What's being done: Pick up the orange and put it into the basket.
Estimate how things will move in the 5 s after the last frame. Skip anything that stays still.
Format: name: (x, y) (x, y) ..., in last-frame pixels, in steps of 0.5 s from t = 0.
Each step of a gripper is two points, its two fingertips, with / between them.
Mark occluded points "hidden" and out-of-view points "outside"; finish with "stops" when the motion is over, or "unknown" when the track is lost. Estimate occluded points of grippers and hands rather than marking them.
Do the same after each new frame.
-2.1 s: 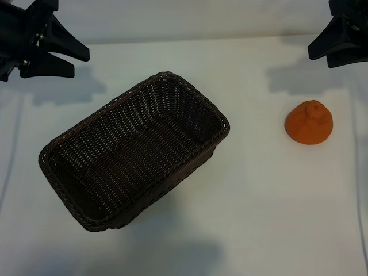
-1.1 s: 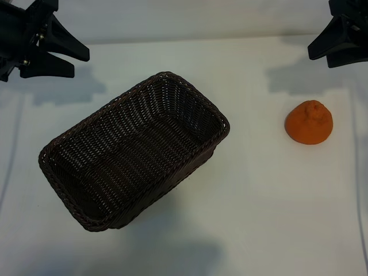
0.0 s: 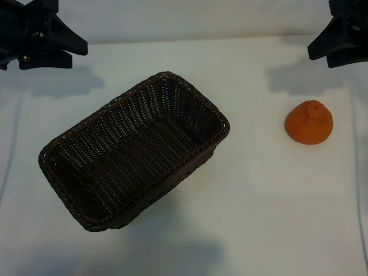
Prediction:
robot's left gripper: (71, 62)/(86, 49) (69, 63)/(85, 51) (70, 74)/(86, 60) (4, 69)/(26, 58) outside/(11, 130) (4, 173)/(28, 160) (22, 171)/(43, 157) (44, 173)/(63, 159) (56, 185)/(74, 170) (57, 186)/(73, 172) (66, 184)/(73, 178)

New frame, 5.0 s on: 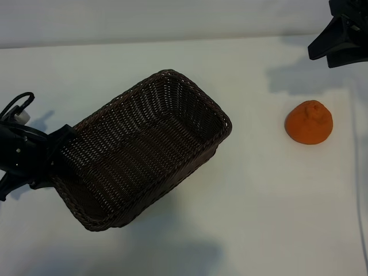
dark brown wicker basket: (137, 151) (138, 137) (132, 117) (124, 108) (123, 93) (143, 90) (180, 91) (200, 92) (204, 95) (203, 96) (201, 106)
robot's left gripper: (66, 184)/(73, 178) (64, 164)/(71, 158) (45, 130)/(54, 126) (38, 128)/(47, 125) (36, 93)/(44, 90) (59, 107)/(67, 104) (105, 80)/(113, 78) (127, 89)/(135, 87) (127, 88)/(135, 86) (128, 88)/(135, 86) (128, 96)/(136, 95)

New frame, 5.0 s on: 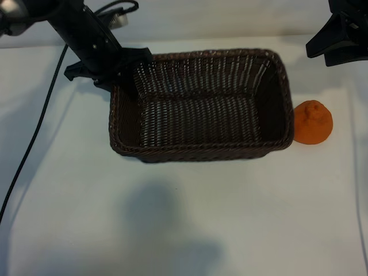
dark brown wicker basket: (201, 106) (199, 117) (201, 124) stops
robot's left gripper: (128, 96)/(136, 95) (129, 108)/(136, 107) (132, 114)/(139, 112) (132, 114)/(140, 112) (127, 114)/(148, 110) (125, 107)/(147, 103) (118, 81)/(141, 77) (114, 76)/(138, 72) (118, 74)/(141, 70) (111, 59)/(134, 55) (92, 93)/(113, 87)

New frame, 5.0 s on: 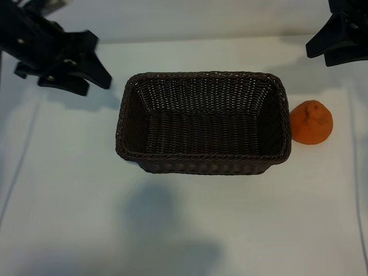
robot's left gripper: (88, 91)/(110, 85) (76, 85)/(98, 78) stops
robot's right gripper: (310, 51)/(326, 59) (310, 51)/(326, 59) (310, 51)/(326, 59) (310, 51)/(326, 59) (310, 51)/(326, 59) (316, 58)/(333, 63) (334, 69)/(352, 71) (345, 69)/outside (342, 74)/(367, 74) (334, 83)/(358, 83) (322, 104)/(344, 104)

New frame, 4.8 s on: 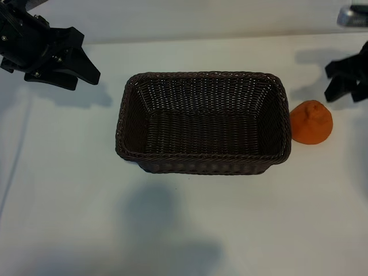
orange: (309, 122) (309, 123) (310, 123) (312, 121) (318, 109) (325, 96) (323, 89) (286, 85) (248, 82) (220, 85) (214, 98)
robot's right gripper: (330, 97)/(352, 98) (319, 103)/(341, 104) (318, 104)/(340, 105) (299, 127)/(319, 126) (310, 125)/(313, 125) (329, 92)/(333, 92) (341, 83)/(344, 83) (311, 80)/(314, 79) (248, 75)/(252, 74) (222, 71)/(226, 70) (217, 92)/(220, 92)

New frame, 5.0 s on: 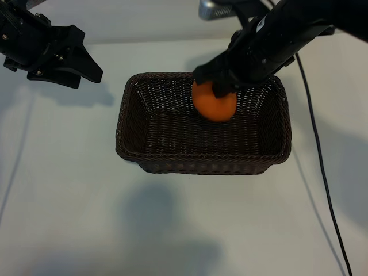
orange: (214, 98) (221, 114) (222, 113) (220, 120) (219, 128) stops
robot's right gripper: (217, 92)/(220, 92) (222, 111)/(225, 110) (224, 109)/(226, 108) (224, 121)/(227, 120) (213, 127)/(234, 119) (209, 119)/(229, 112) (213, 81)/(233, 71) (215, 75)/(236, 66) (262, 55)/(283, 47) (317, 39)/(339, 31) (324, 74)/(346, 67)

